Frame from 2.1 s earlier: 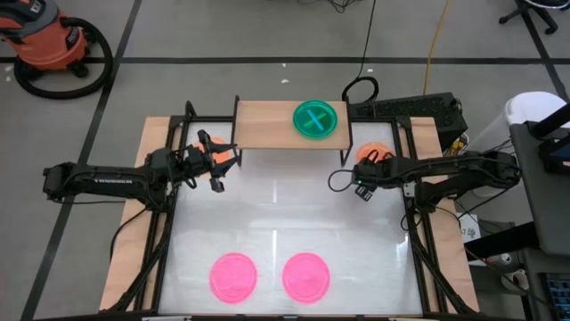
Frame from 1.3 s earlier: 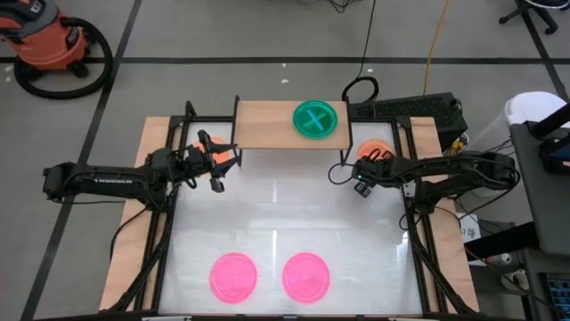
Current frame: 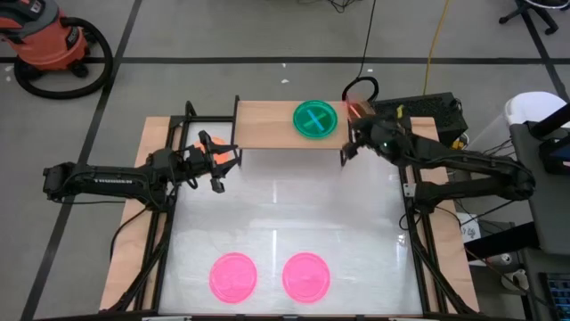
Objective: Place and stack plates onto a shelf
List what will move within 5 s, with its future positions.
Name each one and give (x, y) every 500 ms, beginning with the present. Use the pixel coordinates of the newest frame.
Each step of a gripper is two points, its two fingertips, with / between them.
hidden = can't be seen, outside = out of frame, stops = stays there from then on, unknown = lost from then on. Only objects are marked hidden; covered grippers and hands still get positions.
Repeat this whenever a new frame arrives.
orange plate: (361, 112) (297, 103) (269, 119) (270, 121) stops
robot's left gripper: (238, 146)/(241, 158) (238, 146)/(241, 158) (238, 146)/(241, 158) (238, 146)/(241, 158) (238, 146)/(242, 158) (243, 164)/(245, 176) (260, 201)/(257, 213) (252, 223)/(248, 233) (239, 244)/(234, 253) (239, 251)/(234, 261) (239, 255)/(238, 256)
robot's right gripper: (351, 123)/(351, 123) (292, 117)/(292, 117) (265, 132)/(265, 132) (264, 139)/(264, 138) (262, 139)/(264, 135) (271, 154)/(272, 146) (305, 178)/(307, 170) (322, 182)/(323, 174) stops

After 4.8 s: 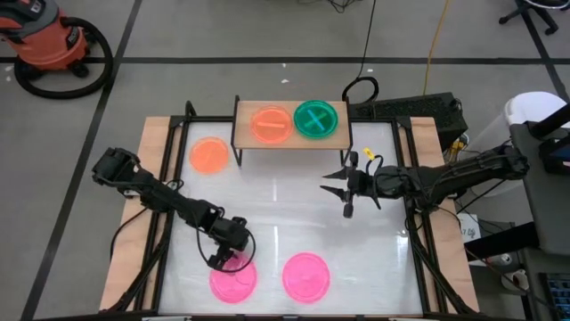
pink plate: (233, 277) (230, 269) (271, 137) (271, 132) (271, 126) stops
robot's left gripper: (240, 252)/(236, 259) (240, 247)/(240, 248) (252, 118)/(252, 118) (257, 101)/(257, 101) (254, 103)/(257, 106) (219, 105)/(224, 112) (211, 129)/(216, 136) (224, 143)/(228, 150) stops
robot's right gripper: (321, 185)/(322, 177) (321, 185)/(322, 177) (321, 185)/(322, 177) (321, 186)/(323, 178) (321, 186)/(323, 178) (321, 186)/(322, 178) (321, 189)/(322, 181) (314, 215)/(314, 207) (308, 230)/(307, 223) (307, 253)/(306, 247) (306, 258)/(305, 252)

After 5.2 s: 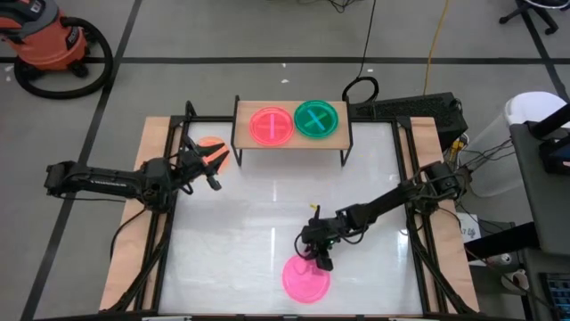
pink plate: (305, 277) (296, 252) (271, 169) (268, 118) (267, 116) (268, 128) stops
robot's left gripper: (225, 144)/(229, 151) (225, 144)/(230, 151) (225, 144)/(229, 151) (224, 143)/(229, 150) (226, 145)/(230, 153) (227, 147)/(231, 155) (224, 153)/(228, 160) (221, 157)/(223, 164) (215, 163)/(218, 170) (217, 165)/(220, 171) (222, 176)/(224, 183)
robot's right gripper: (306, 258)/(305, 252) (300, 242)/(300, 241) (290, 139)/(290, 139) (292, 99)/(292, 99) (283, 105)/(283, 105) (280, 110)/(283, 107) (299, 128)/(302, 119) (322, 172)/(324, 162) stops

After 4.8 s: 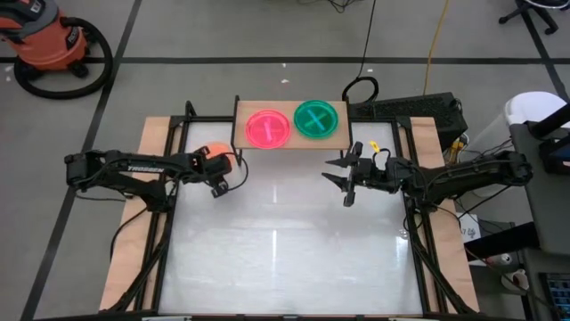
orange plate: (216, 159) (215, 159) (215, 159) (213, 160) (228, 190) (253, 161) (266, 133) (269, 128) stops
robot's left gripper: (219, 168)/(222, 174) (218, 172)/(221, 178) (219, 174)/(221, 180) (217, 176)/(217, 176) (226, 205)/(226, 206) (250, 194)/(250, 194) (263, 144)/(263, 144) (266, 142)/(266, 144) (266, 135)/(266, 148) (258, 122)/(260, 138) (240, 120)/(243, 138)

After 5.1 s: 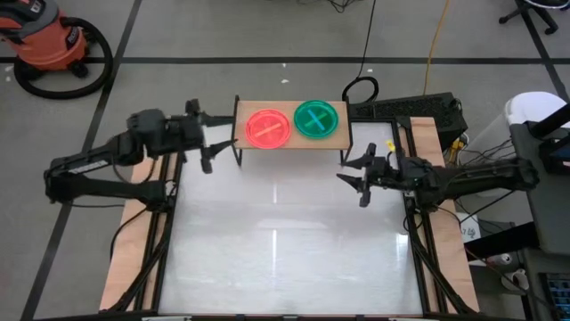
robot's left gripper: (234, 121)/(238, 138) (220, 139)/(224, 155) (223, 152)/(226, 166) (229, 164)/(231, 171) (231, 172)/(231, 173) stops
robot's right gripper: (337, 174)/(338, 164) (347, 174)/(349, 165) (350, 182)/(351, 173) (350, 184)/(351, 176) (350, 183)/(350, 183) stops

